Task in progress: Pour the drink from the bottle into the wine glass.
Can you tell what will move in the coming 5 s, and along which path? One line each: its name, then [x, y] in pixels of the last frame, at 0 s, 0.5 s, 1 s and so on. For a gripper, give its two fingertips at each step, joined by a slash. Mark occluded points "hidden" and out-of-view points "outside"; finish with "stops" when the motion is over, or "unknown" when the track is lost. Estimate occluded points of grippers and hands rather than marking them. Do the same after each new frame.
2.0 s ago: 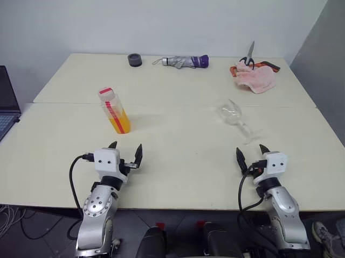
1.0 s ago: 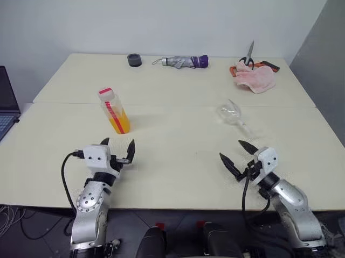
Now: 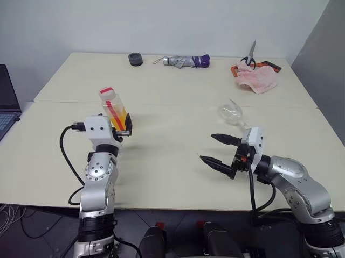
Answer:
clear bottle of orange drink: [115, 112] [115, 112] [115, 112] [115, 112] [115, 112] [115, 112] [131, 116] [154, 123] [178, 131] [194, 141] [198, 143]
white bottle cap with red stripe: [107, 94] [107, 94] [107, 94] [107, 94] [107, 94] [107, 94] [124, 97] [150, 105] [176, 112] [195, 124] [200, 127]
left gripper: [101, 113]/[128, 113] [99, 109]/[124, 108] [100, 107]/[124, 107] [100, 103]/[124, 103] [100, 99]/[123, 98] [102, 97]/[123, 96] [123, 101]/[138, 102] [153, 108]/[165, 112] [182, 115]/[192, 123] [203, 131]/[208, 140] [209, 135]/[213, 144]
right gripper: [199, 156]/[210, 135] [194, 153]/[204, 131] [190, 155]/[199, 132] [188, 155]/[197, 132] [188, 153]/[197, 131] [188, 151]/[198, 129] [194, 148]/[205, 128] [202, 144]/[217, 125] [211, 140]/[229, 123] [195, 132]/[212, 113] [186, 128]/[201, 111]

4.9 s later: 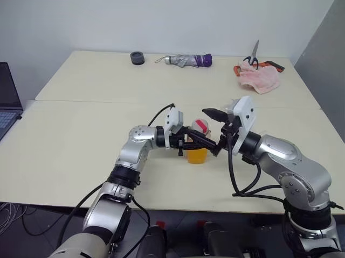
clear bottle of orange drink: [198, 143] [198, 142] [199, 142] [199, 140] [201, 137] stops
white bottle cap with red stripe: [200, 127] [201, 127] [202, 128] [201, 126] [203, 122] stops
left gripper: [209, 135]/[212, 145] [210, 134]/[213, 144] [210, 135]/[214, 145] [210, 133]/[214, 143] [211, 129]/[215, 138] [213, 127]/[217, 136] [212, 130]/[216, 140] stops
right gripper: [185, 129]/[202, 110] [189, 125]/[198, 115] [191, 130]/[195, 117] [193, 136]/[203, 114] [191, 129]/[210, 110] [192, 119]/[209, 110] [192, 125]/[201, 113] [195, 129]/[209, 111] [193, 122]/[215, 109] [194, 118]/[210, 110] [196, 127]/[201, 114]

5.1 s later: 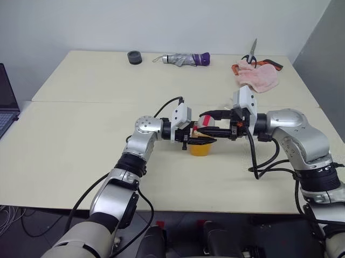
right gripper: [197, 130]/[199, 115] [196, 129]/[206, 110] [196, 125]/[212, 106] [201, 125]/[218, 107] [203, 127]/[221, 108] [206, 127]/[223, 109] [207, 127]/[224, 108] [203, 126]/[219, 107] [198, 126]/[215, 106] stops

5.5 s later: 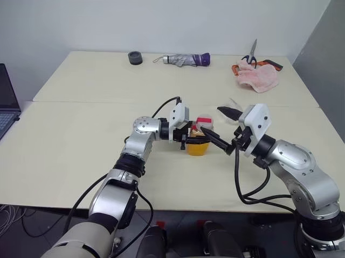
clear bottle of orange drink: [200, 137] [200, 137] [200, 137] [200, 137] [201, 137] [203, 138] [203, 138] [203, 138] [203, 140] [190, 132] [155, 116]
white bottle cap with red stripe: [204, 122] [204, 122] [204, 122] [204, 122] [205, 122] [208, 122] [207, 122] [207, 121] [234, 109] [272, 155] [267, 158]
left gripper: [211, 130]/[215, 139] [211, 130]/[215, 139] [211, 130]/[215, 139] [211, 130]/[215, 139] [211, 130]/[216, 139] [213, 131]/[218, 141] [213, 131]/[217, 141] [213, 131]/[218, 140] [213, 132]/[218, 142] [200, 125]/[205, 133] [159, 103]/[167, 110]
right gripper: [201, 127]/[217, 108] [201, 127]/[217, 109] [201, 128]/[217, 110] [198, 134]/[213, 114] [197, 136]/[215, 111] [195, 131]/[210, 109] [193, 128]/[208, 108] [196, 123]/[204, 111] [223, 108]/[232, 99] [262, 148]/[276, 143] [227, 138]/[245, 124]

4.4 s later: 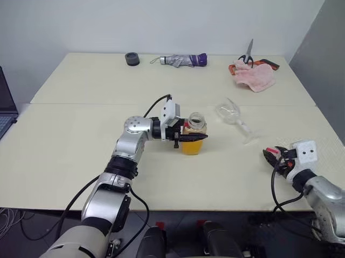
clear bottle of orange drink: [194, 134] [162, 118] [123, 106] [118, 106] [114, 105] stops
white bottle cap with red stripe: [273, 154] [267, 158] hidden hidden hidden hidden [267, 158] stops
left gripper: [204, 127]/[208, 136] [167, 106]/[175, 113] [121, 92]/[133, 97] [112, 98]/[129, 101] [102, 104]/[124, 106] [105, 114]/[128, 118] [142, 129]/[160, 143] [178, 138]/[187, 160] [180, 142]/[188, 165] [183, 142]/[191, 165] [186, 140]/[194, 164]
right gripper: [263, 149]/[275, 146] [237, 138]/[257, 127] [179, 136]/[192, 115] [176, 139]/[189, 118] [173, 142]/[186, 120] [183, 142]/[197, 121] [210, 128]/[227, 114] [234, 109]/[253, 100] [234, 130]/[248, 118] [236, 134]/[247, 123] [233, 131]/[243, 121]

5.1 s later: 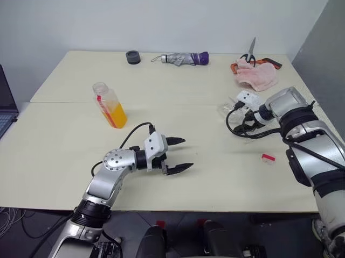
clear wine glass: [237, 119] [237, 119] [231, 113] [202, 104] [196, 106] [203, 119] [195, 117] [187, 114] stops
left gripper: [186, 140]/[194, 163] [187, 140]/[195, 163] [183, 140]/[191, 163] [160, 133]/[170, 153] [149, 132]/[160, 151] [149, 137]/[159, 156] [147, 130]/[158, 149] [144, 121]/[157, 140] [142, 116]/[156, 135] [137, 118]/[154, 135] [96, 131]/[120, 136]
right gripper: [233, 130]/[243, 120] [231, 129]/[236, 124] [226, 122]/[230, 117] [197, 112]/[202, 111] [189, 114]/[194, 114] [193, 126]/[199, 127] [185, 125]/[193, 125] [177, 124]/[187, 122] [173, 132]/[188, 123] [187, 147]/[201, 132] [188, 159]/[201, 137]

